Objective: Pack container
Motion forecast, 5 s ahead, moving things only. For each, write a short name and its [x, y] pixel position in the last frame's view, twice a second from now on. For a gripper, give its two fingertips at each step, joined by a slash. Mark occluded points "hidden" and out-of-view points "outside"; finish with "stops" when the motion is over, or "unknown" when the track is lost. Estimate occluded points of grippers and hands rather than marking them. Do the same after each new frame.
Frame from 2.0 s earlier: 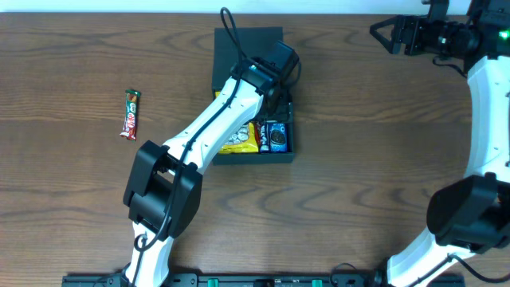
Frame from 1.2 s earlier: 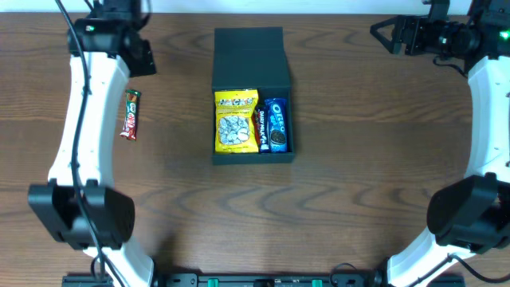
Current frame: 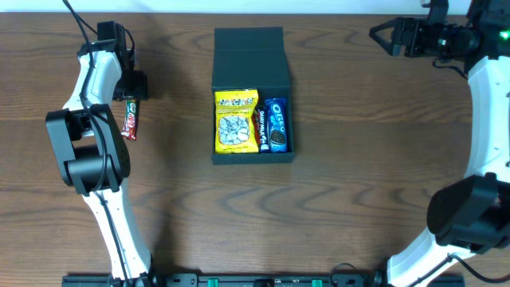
red and green KitKat bar: [131, 115] [131, 115] [142, 100] [153, 86] [180, 81] [266, 112] [284, 118] stops
left gripper: [127, 98]/[139, 98] [129, 98]/[137, 98] [139, 84]/[148, 84] [150, 70]/[158, 70] [175, 64]/[184, 64] [262, 91]/[270, 91] [276, 95]/[291, 95] [259, 87]/[270, 88] [237, 78]/[242, 80] [215, 69]/[214, 72] [214, 68]/[212, 71]
right gripper: [369, 32]/[391, 55] [369, 32]/[391, 55] [370, 31]/[392, 54] [372, 30]/[392, 53] [376, 29]/[395, 52] [393, 27]/[409, 49] [396, 26]/[411, 48] [368, 42]/[380, 58] [333, 61]/[340, 71] [299, 80]/[301, 84] [292, 80]/[294, 86]

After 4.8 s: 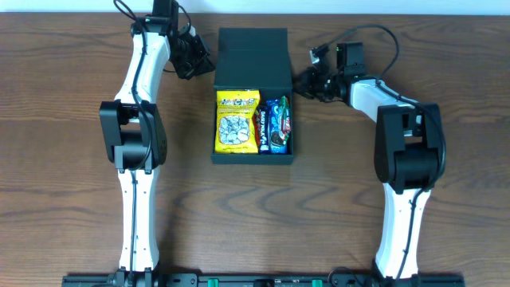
dark green box with hinged lid: [253, 96] [253, 96] [250, 87] [249, 118] [249, 130] stops
left gripper: [214, 67]/[212, 70] [214, 70]/[211, 73] [210, 64]/[209, 68] [209, 22]/[206, 26] [203, 26]/[200, 30] [226, 61]/[225, 68] [221, 72]/[217, 81] [224, 103]/[219, 116] [230, 128]/[224, 143] [245, 136]/[239, 149] [235, 143]/[226, 164]
right gripper: [292, 83]/[294, 88] [292, 76]/[293, 83] [290, 60]/[291, 69] [276, 43]/[277, 47] [277, 46]/[279, 49] [327, 64]/[328, 70] [381, 77]/[385, 102] [340, 149]/[351, 175] [309, 199]/[324, 225] [301, 190]/[313, 214] [304, 190]/[317, 217]

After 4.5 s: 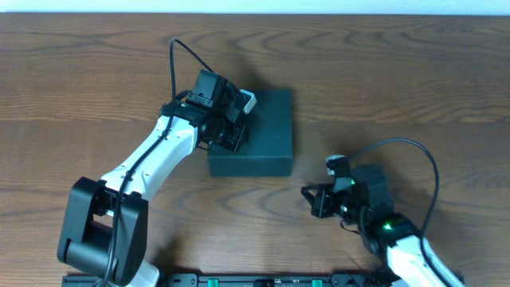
left gripper: [245, 136]/[239, 149] [235, 143]/[226, 164] [224, 151]/[213, 179] [214, 159]/[199, 194] [215, 198]/[198, 236] [222, 204]/[207, 237] [214, 202]/[202, 234] [200, 199]/[193, 229] [186, 195]/[185, 223] stops
right gripper: [301, 190]/[313, 214] [304, 190]/[317, 217] [307, 191]/[320, 220] [310, 191]/[324, 223] [323, 209]/[336, 247] [319, 212]/[332, 250] [319, 212]/[332, 250] [319, 212]/[332, 250] [319, 212]/[332, 250] [322, 210]/[334, 247] [330, 205]/[336, 242]

